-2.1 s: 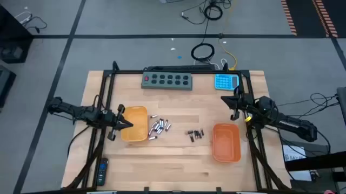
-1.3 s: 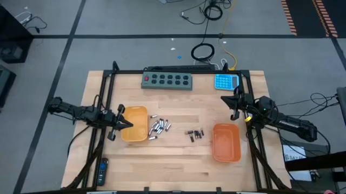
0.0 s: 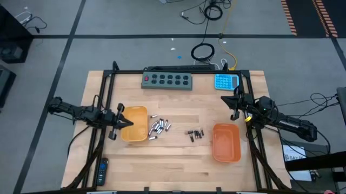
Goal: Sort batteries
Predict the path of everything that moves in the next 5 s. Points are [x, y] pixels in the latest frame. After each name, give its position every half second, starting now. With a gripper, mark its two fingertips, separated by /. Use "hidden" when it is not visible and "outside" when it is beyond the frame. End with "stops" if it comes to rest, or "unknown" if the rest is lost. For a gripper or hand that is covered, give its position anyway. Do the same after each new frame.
yellow plastic tray: [134, 124] [134, 124] [134, 124] [134, 124] [134, 124] [132, 124] [129, 124] [126, 124] stops
robot's left gripper: [134, 123]/[134, 124] [134, 121]/[133, 122] [133, 110]/[133, 111] [131, 102]/[131, 103] [137, 110]/[137, 110] [142, 121]/[143, 122] [131, 129]/[131, 130] [124, 126]/[124, 127] [143, 118]/[143, 119] [153, 112]/[154, 118] [153, 112]/[155, 118]
robot's right gripper: [221, 97]/[221, 97] [221, 97]/[221, 97] [222, 96]/[222, 96] [219, 97]/[219, 97] [210, 100]/[211, 98] [199, 106]/[199, 104] [194, 110]/[195, 108] [194, 110]/[194, 108] [193, 111]/[194, 110] [191, 116]/[191, 115] [191, 118]/[192, 116]

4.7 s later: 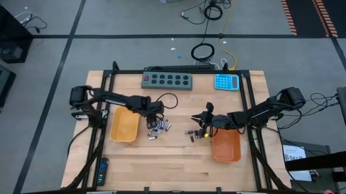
robot's left gripper: [152, 111]/[154, 117] [154, 116]/[154, 117] [147, 116]/[148, 117] [129, 126]/[130, 128] [132, 115]/[135, 120] [151, 130]/[152, 135] [153, 135]/[154, 141] [154, 136]/[154, 138] [150, 133]/[150, 135] [128, 124]/[130, 127] [138, 122]/[140, 128]

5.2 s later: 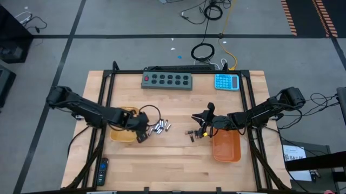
silver battery: [150, 131] hidden hidden hidden hidden hidden [129, 127] [129, 127] [129, 127] [129, 127] hidden
robot's left gripper: [145, 126]/[147, 131] [150, 130]/[152, 135] [149, 132]/[150, 134] [146, 130]/[147, 131] [127, 123]/[128, 125] [132, 114]/[137, 122] [151, 114]/[154, 122] [153, 118]/[156, 126] [153, 121]/[154, 125] [144, 117]/[145, 119] [126, 119]/[128, 123]

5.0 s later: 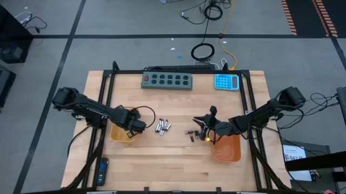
silver battery: [168, 127] [168, 127] [168, 127] [168, 127] [168, 127] [168, 127] [170, 128] [173, 130] [176, 132] [178, 135] [181, 136]
robot's left gripper: [126, 119]/[128, 123] [145, 116]/[147, 125] [157, 123]/[154, 133] [158, 122]/[154, 132] [158, 124]/[154, 133] [159, 126]/[157, 133] [158, 126]/[157, 133] [155, 124]/[154, 132] [134, 127]/[136, 134] [125, 122]/[128, 129] [125, 120]/[129, 131]
robot's right gripper: [193, 119]/[193, 118] [193, 119]/[193, 118] [193, 121]/[193, 119] [193, 121]/[193, 120] [193, 121]/[193, 120] [193, 121]/[193, 120] [193, 119]/[193, 118] [188, 128]/[188, 126] [178, 136]/[178, 134] stops

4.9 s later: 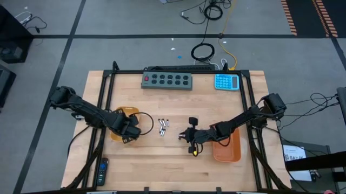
silver battery: [181, 136] [182, 137] hidden hidden hidden hidden [168, 123] [166, 117] [166, 112] stops
robot's left gripper: [124, 120]/[128, 131] [139, 120]/[142, 132] [152, 120]/[153, 133] [152, 122]/[153, 134] [151, 123]/[153, 135] [151, 124]/[152, 136] [155, 119]/[156, 131] [164, 108]/[165, 118] [167, 104]/[168, 114] stops
robot's right gripper: [179, 136]/[179, 134] [182, 139]/[182, 135] [184, 140]/[182, 135] [184, 138]/[182, 134] [182, 138]/[180, 134] [181, 137]/[181, 136] [169, 129]/[169, 128] [167, 117]/[167, 116] [167, 114]/[167, 113] stops

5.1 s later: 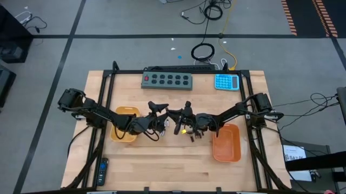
silver battery: [167, 110] [167, 111] [168, 111] [166, 112] [164, 113] [141, 121] [132, 124] [131, 123] hidden hidden [135, 121]
robot's left gripper: [169, 104]/[170, 112] [169, 106]/[170, 112] [169, 106]/[170, 113] [169, 107]/[170, 114] [165, 108]/[166, 115] [144, 114]/[147, 122] [128, 121]/[133, 127] [128, 122]/[133, 129] [143, 117]/[146, 125] [155, 118]/[157, 128] [162, 119]/[165, 128]
robot's right gripper: [167, 112]/[167, 111] [167, 112]/[167, 111] [167, 112]/[167, 111] [166, 115]/[168, 110] [169, 116]/[171, 111] [175, 122]/[178, 117] [173, 125]/[174, 121] [172, 125]/[174, 121] [173, 127]/[175, 123] [175, 128]/[177, 124] [180, 124]/[182, 120]

